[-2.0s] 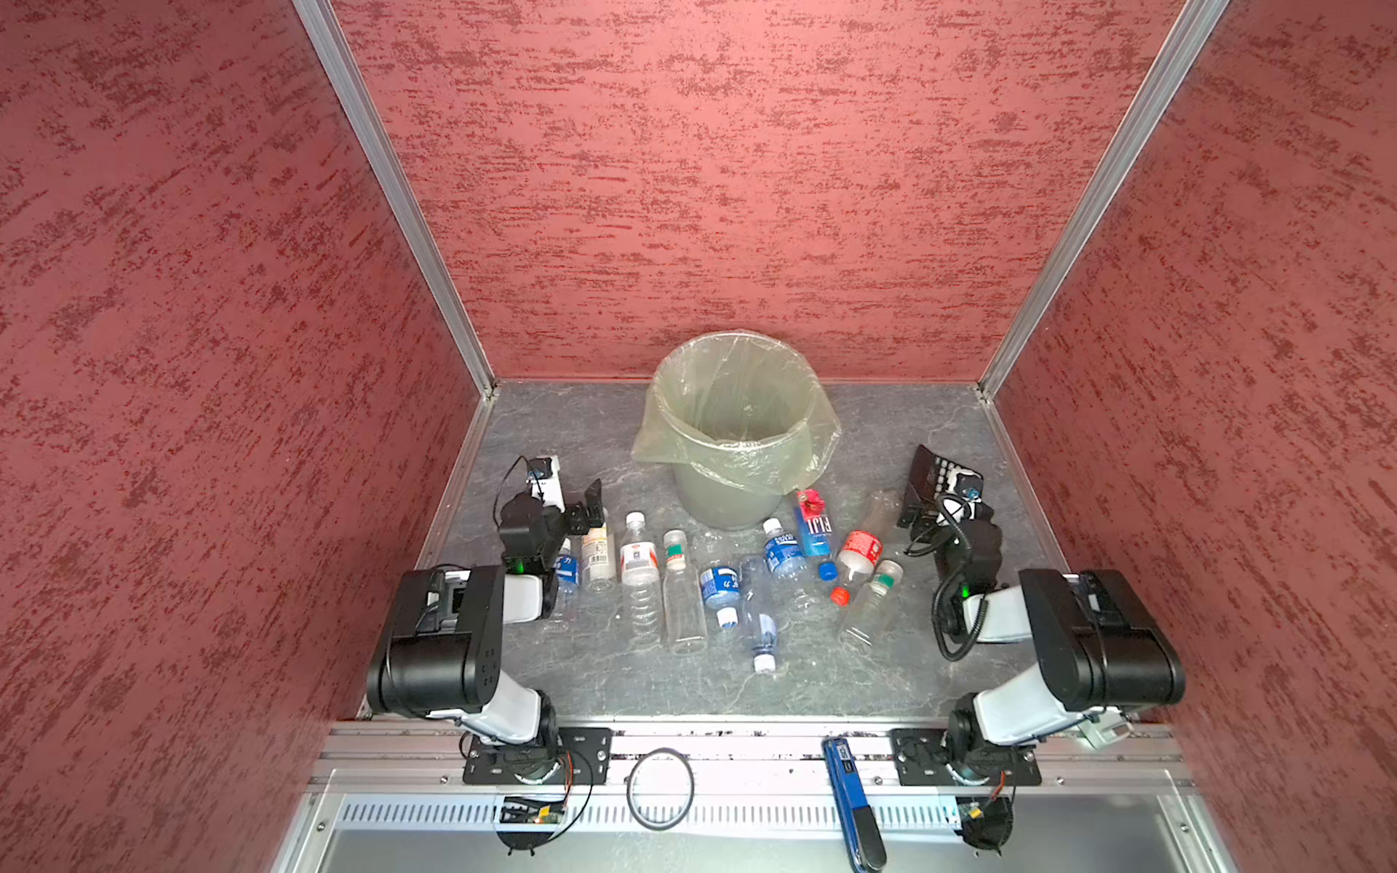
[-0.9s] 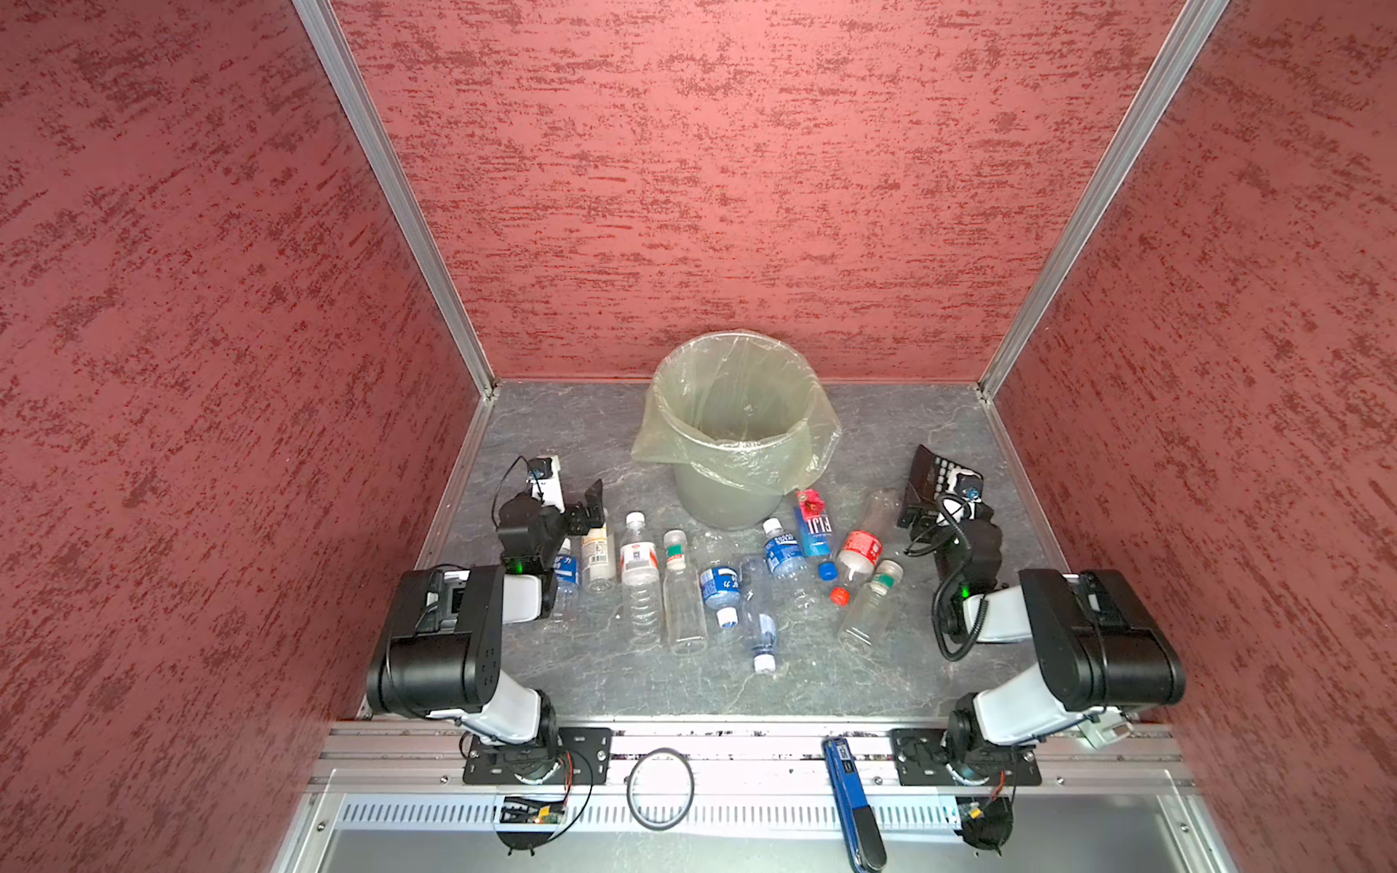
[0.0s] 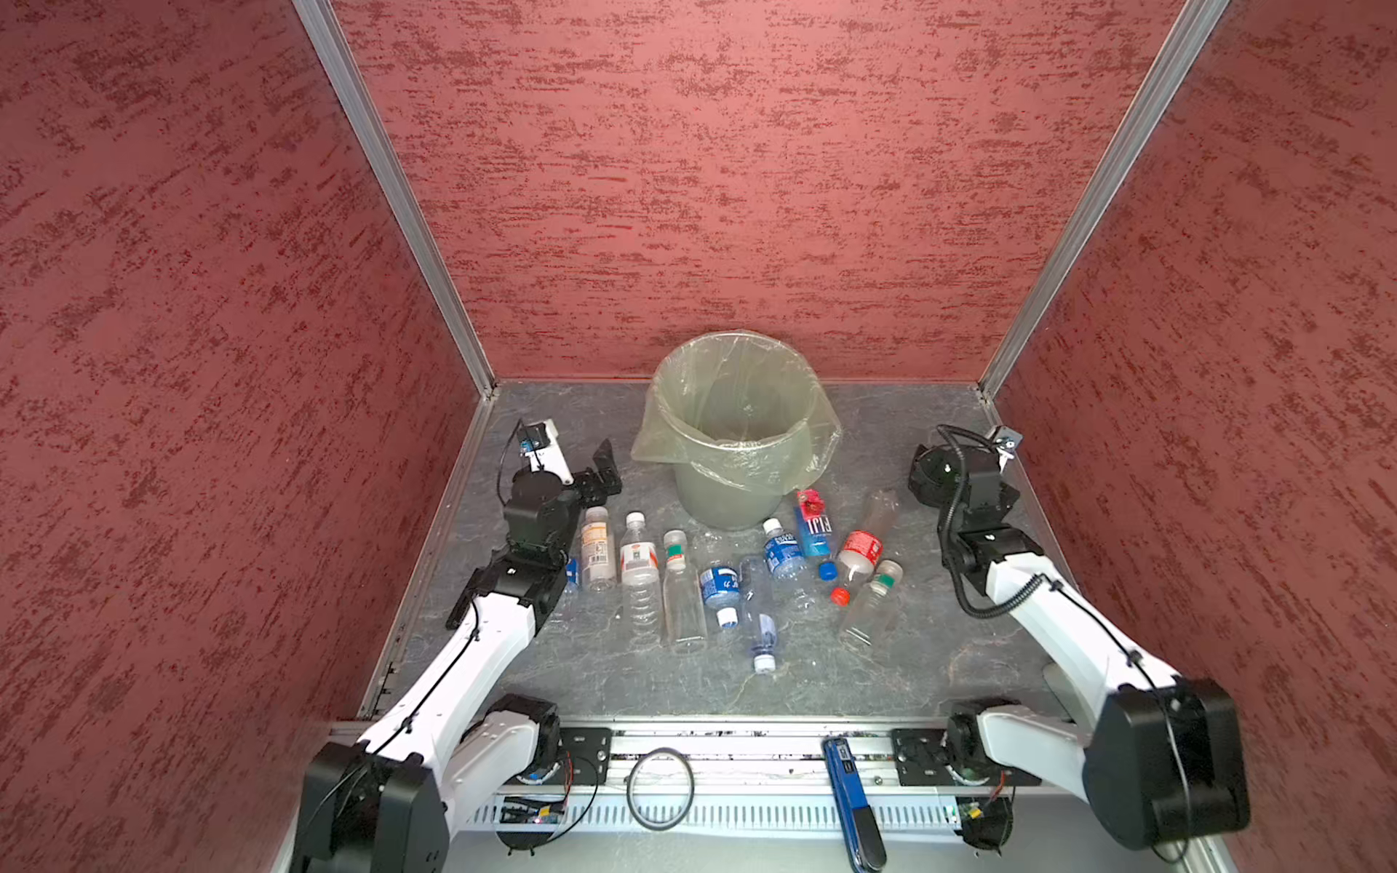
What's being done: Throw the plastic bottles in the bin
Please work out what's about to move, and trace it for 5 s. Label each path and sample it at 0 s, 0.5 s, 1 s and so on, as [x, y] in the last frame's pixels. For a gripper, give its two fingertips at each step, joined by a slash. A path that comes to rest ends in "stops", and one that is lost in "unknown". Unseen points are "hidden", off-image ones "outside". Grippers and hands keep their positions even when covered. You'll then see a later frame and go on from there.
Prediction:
small clear bottle with green neck band: [871, 602] [871, 602] [871, 602] [871, 602] [875, 604] [868, 592] [822, 528] [775, 464] [738, 412] hidden hidden
robot's left gripper: [553, 454]/[609, 443] [611, 479]/[665, 477] [616, 548]/[667, 546] [610, 561]/[661, 559] [603, 564]/[655, 561] [595, 574]/[647, 568] [580, 576]/[633, 566] [568, 577]/[622, 564] [563, 580]/[617, 564] [543, 589]/[592, 565] [544, 612]/[582, 586]
robot's right gripper: [940, 452]/[994, 479] [874, 501]/[927, 524] [859, 597]/[909, 624] [855, 601]/[902, 632] [854, 599]/[896, 623] [860, 606]/[889, 621] [875, 558]/[903, 571] [815, 426]/[849, 431] [754, 348]/[817, 351] [862, 426]/[915, 432] [869, 489]/[917, 493]

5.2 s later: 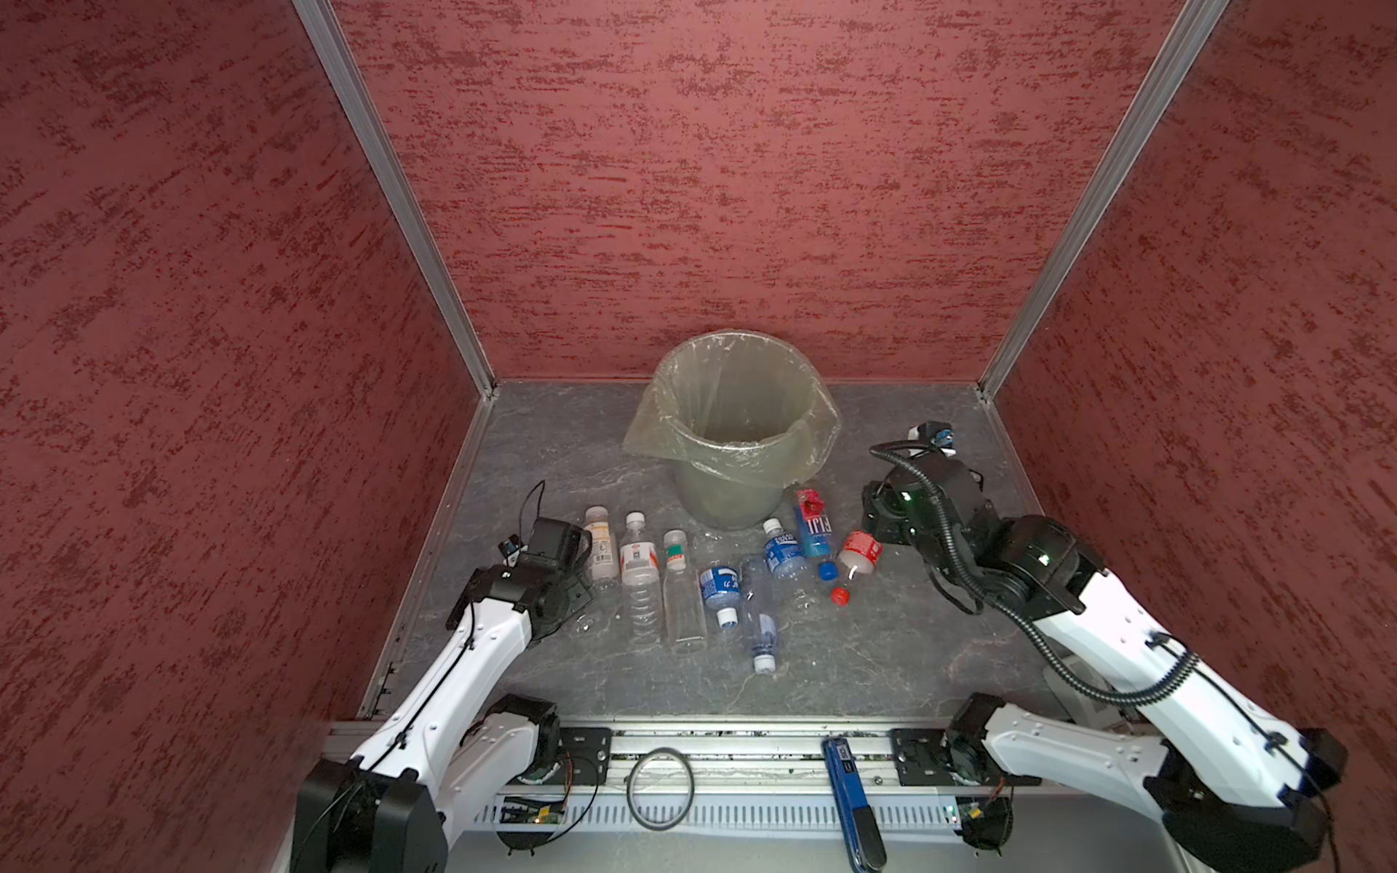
blue-label bottle with white cap: [574, 594] [571, 587] [571, 561] [574, 522] [648, 373] [697, 383] [714, 441] hidden hidden hidden hidden
red-label cola bottle with red cap: [864, 546] [864, 546] [864, 546] [864, 546] [864, 546] [864, 546] [864, 546] [864, 546] [867, 547] [903, 507] [945, 456]
robot's left gripper: [538, 622]/[579, 592] [554, 609]/[584, 586] [558, 603]/[584, 581] [571, 550]/[602, 536] [645, 399]/[678, 394] [666, 405]/[718, 400] [630, 393]/[687, 393] [583, 476]/[640, 471] [573, 532]/[627, 519] [583, 551]/[633, 536] [585, 553]/[636, 538]
robot's right gripper: [866, 490]/[913, 494] [859, 491]/[905, 494] [855, 522]/[894, 527] [858, 541]/[897, 550] [863, 537]/[903, 547] [871, 539]/[913, 550] [862, 541]/[909, 555] [857, 518]/[899, 534] [851, 534]/[885, 545] [881, 523]/[908, 532] [922, 440]/[953, 445]

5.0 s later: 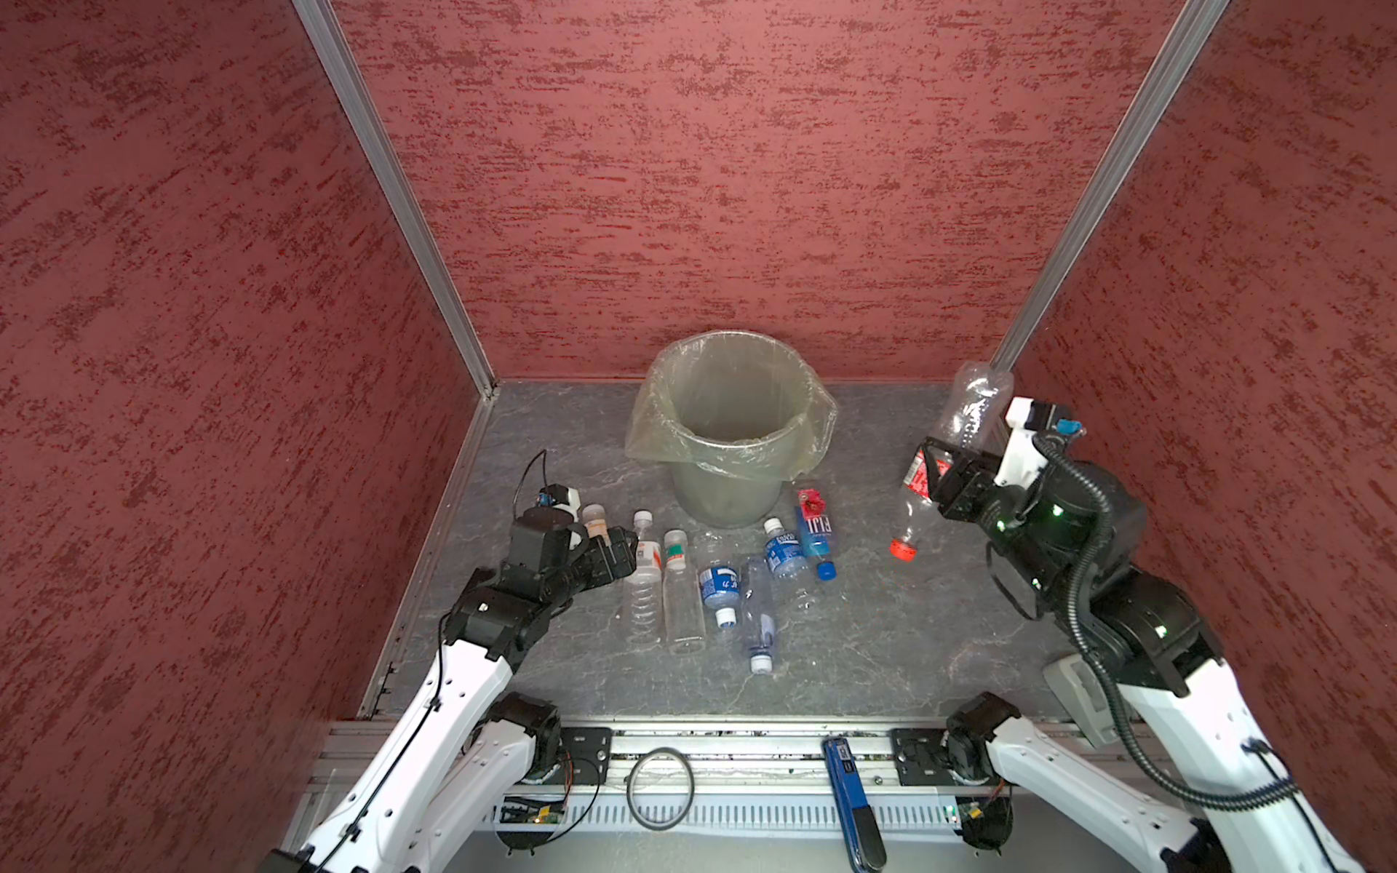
red-label cola bottle with red cap: [945, 456] [778, 387] hidden hidden hidden hidden hidden hidden hidden hidden hidden
small beige-label bottle: [600, 543] [600, 543] [600, 543] [600, 543] [600, 543] [599, 536] [594, 500] [617, 416] [695, 348] [736, 413] [744, 417]
robot's left gripper: [585, 553]/[636, 538] [580, 546]/[631, 530] [573, 548]/[624, 530] [575, 552]/[627, 531] [571, 549]/[620, 527] [586, 561]/[614, 547] [587, 519]/[611, 510] [606, 436]/[634, 432] [682, 325]/[734, 319] [658, 359]/[716, 356] [597, 438]/[655, 433]
robot's right gripper: [922, 440]/[953, 445] [762, 294]/[818, 296] [816, 347]/[880, 349] [857, 460]/[910, 463] [865, 504]/[909, 510] [865, 508]/[903, 514] [857, 531]/[895, 535] [853, 533]/[892, 538] [852, 534]/[891, 539] [848, 540]/[891, 545] [815, 521]/[865, 521]

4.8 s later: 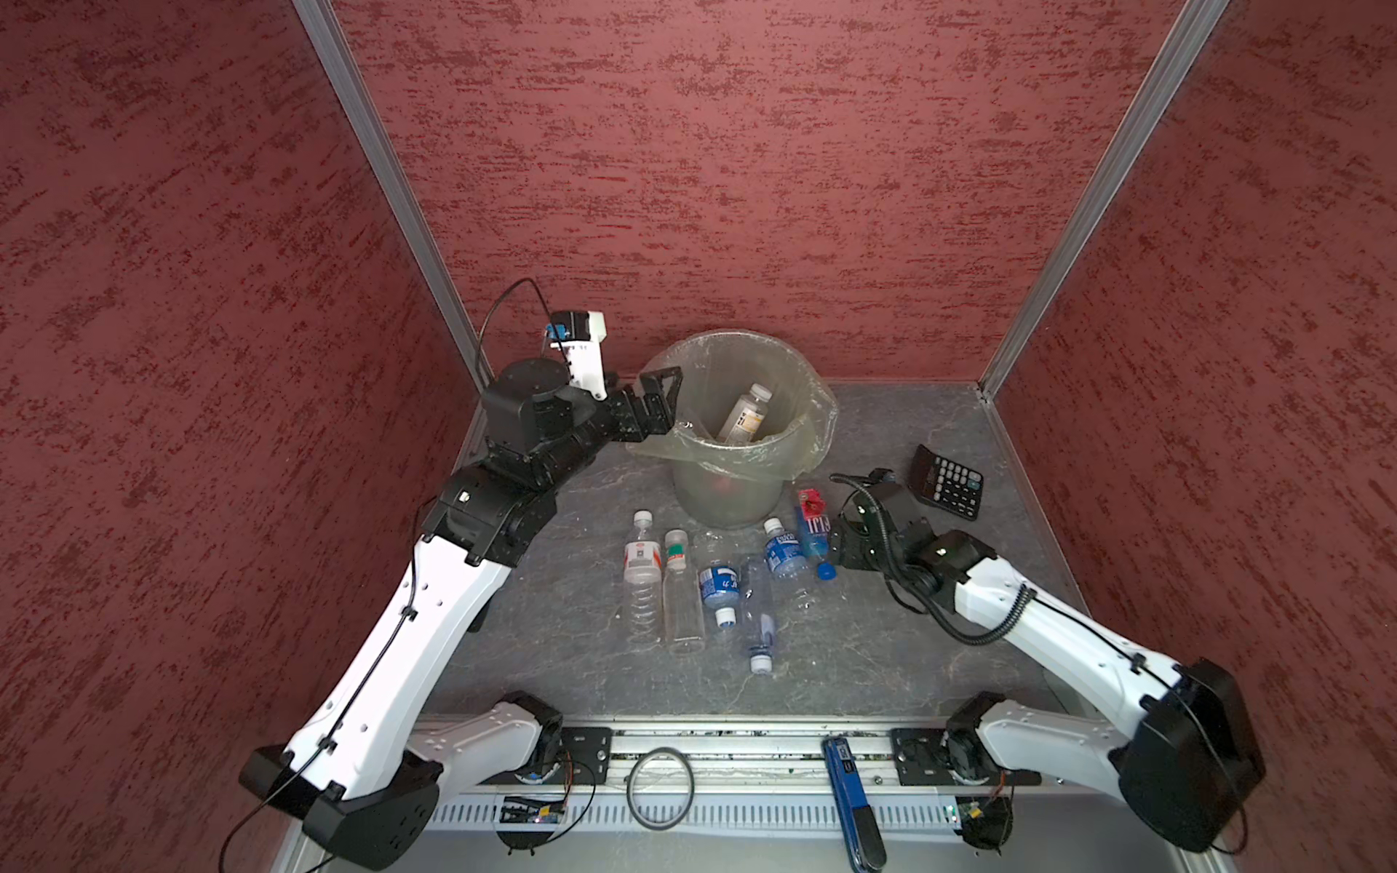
Fiji bottle with blue cap: [814, 530] [814, 530] [823, 533] [853, 533] [888, 487] [803, 401] [775, 420] [764, 429] stops
robot's left gripper: [618, 374]/[678, 373] [580, 518]/[634, 507] [577, 539]/[628, 522] [581, 540]/[631, 523] [587, 556]/[636, 537] [586, 552]/[634, 534] [587, 562]/[636, 544] [610, 569]/[662, 556] [611, 577]/[661, 566] [616, 581]/[652, 574] [613, 572]/[643, 566]
robot's right gripper: [829, 536]/[878, 538] [797, 507]/[845, 504] [812, 518]/[848, 515] [843, 516]/[867, 517] [873, 470]/[901, 470] [732, 340]/[793, 336] [843, 381]/[910, 383] [851, 510]/[888, 511] [849, 542]/[883, 543] stops

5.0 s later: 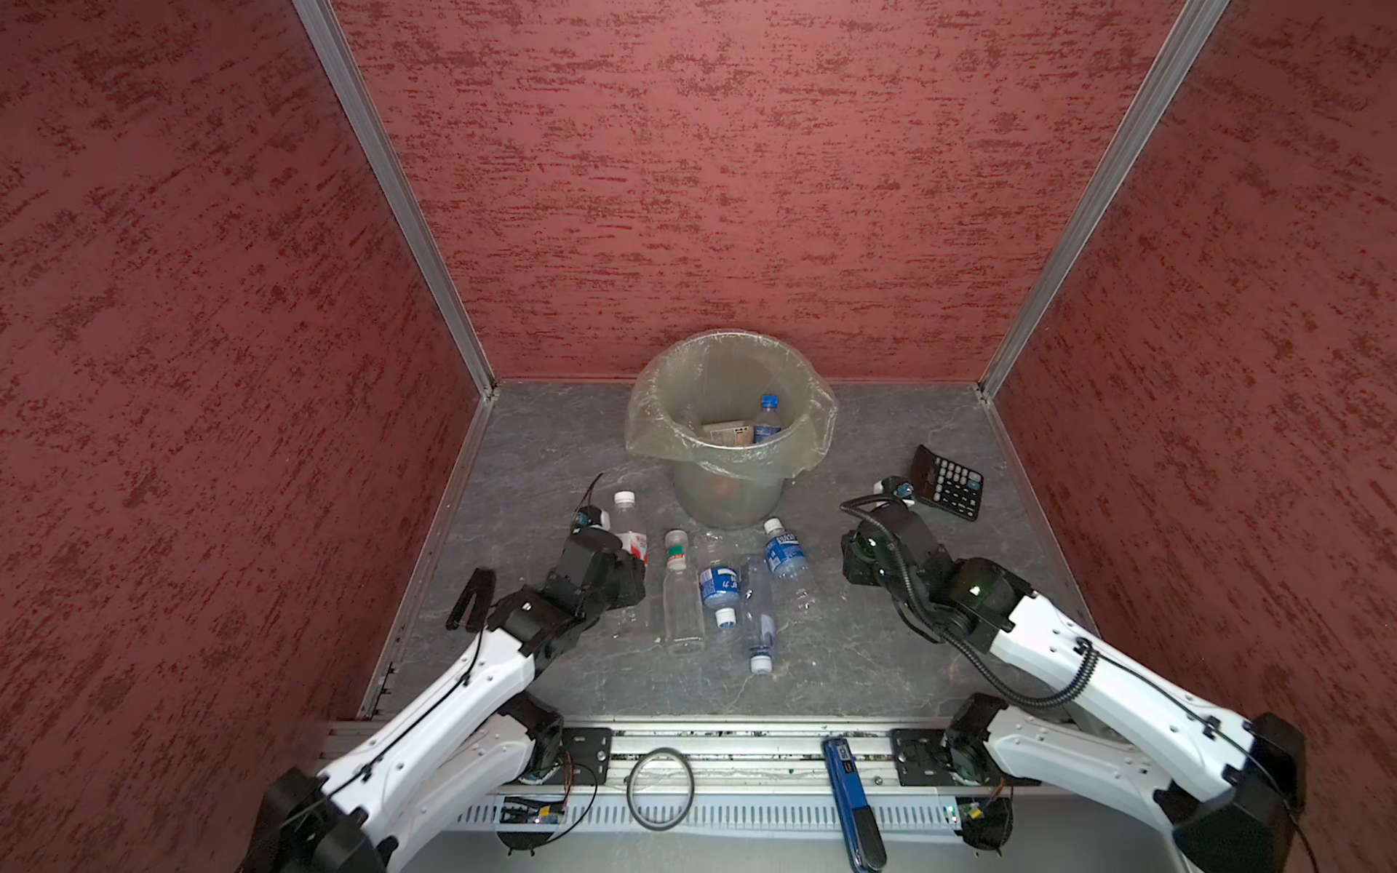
tall bottle with white and red label: [624, 565] [603, 495] [672, 354] [736, 401] [739, 431] stops
blue-label bottle with white cap: [788, 563] [788, 563] [788, 563] [788, 563] [788, 563] [788, 558] [808, 536] [851, 500] [790, 397] [683, 478] [640, 485]
robot's left gripper: [613, 572]/[643, 566] [593, 505]/[627, 500] [653, 365]/[696, 364] [681, 353]/[745, 356] [625, 413]/[690, 418] [598, 527]/[657, 524] [625, 573]/[680, 571] [641, 577]/[695, 574] [644, 584]/[698, 582] stops
robot's right gripper: [842, 540]/[872, 541] [837, 539]/[867, 540] [838, 532]/[869, 533] [846, 531]/[879, 533] [794, 548]/[841, 544] [779, 573]/[818, 565] [800, 546]/[826, 542] [831, 515]/[862, 510] [770, 408]/[817, 399] [754, 382]/[820, 370] [845, 404]/[914, 402]

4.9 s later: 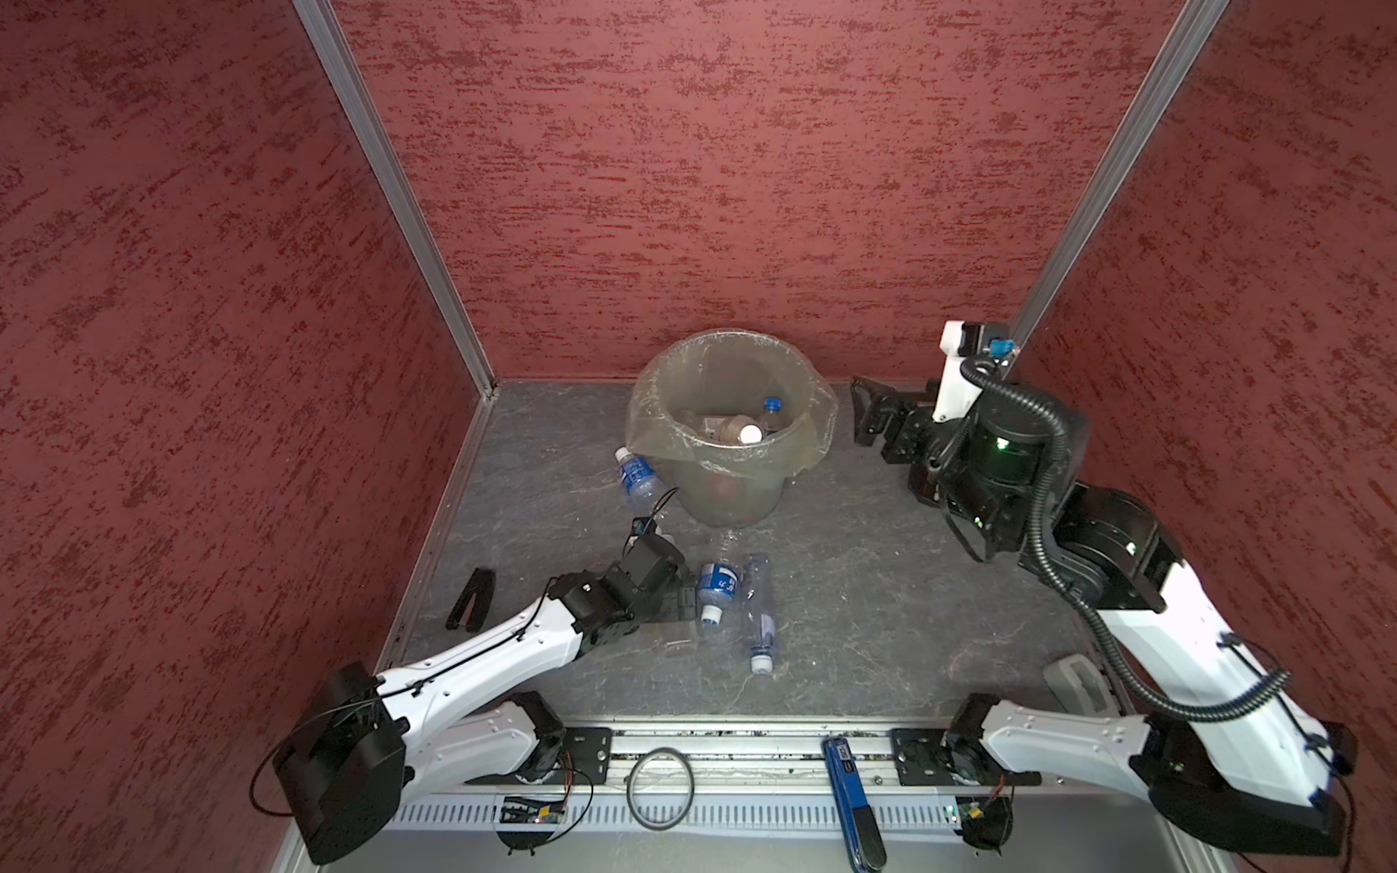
square clear bottle with green neck band: [674, 596] [668, 600] [668, 605] [657, 609] [638, 534] [678, 394] [731, 360] stops
slim clear bottle with white cap: [760, 613] [760, 613] [760, 613] [760, 613] [760, 613] [760, 613] [760, 613] [760, 613] [760, 613] [787, 595] [838, 532]
robot's left gripper: [639, 592]/[694, 591] [635, 586]/[690, 583] [632, 608]/[687, 606] [643, 616]/[670, 614] [623, 568]/[652, 566] [644, 388]/[682, 387] [693, 353]/[755, 358] [605, 383]/[673, 381] [583, 509]/[640, 498] [592, 545]/[646, 532] [593, 555]/[647, 541]
robot's right gripper: [850, 382]/[922, 381] [828, 488]/[878, 482] [824, 532]/[862, 528] [826, 531]/[855, 529] [824, 545]/[853, 544] [826, 542]/[855, 541] [835, 540]/[867, 540] [777, 566]/[821, 560] [739, 607]/[778, 597] [762, 601]/[785, 596] [824, 540]/[853, 537]

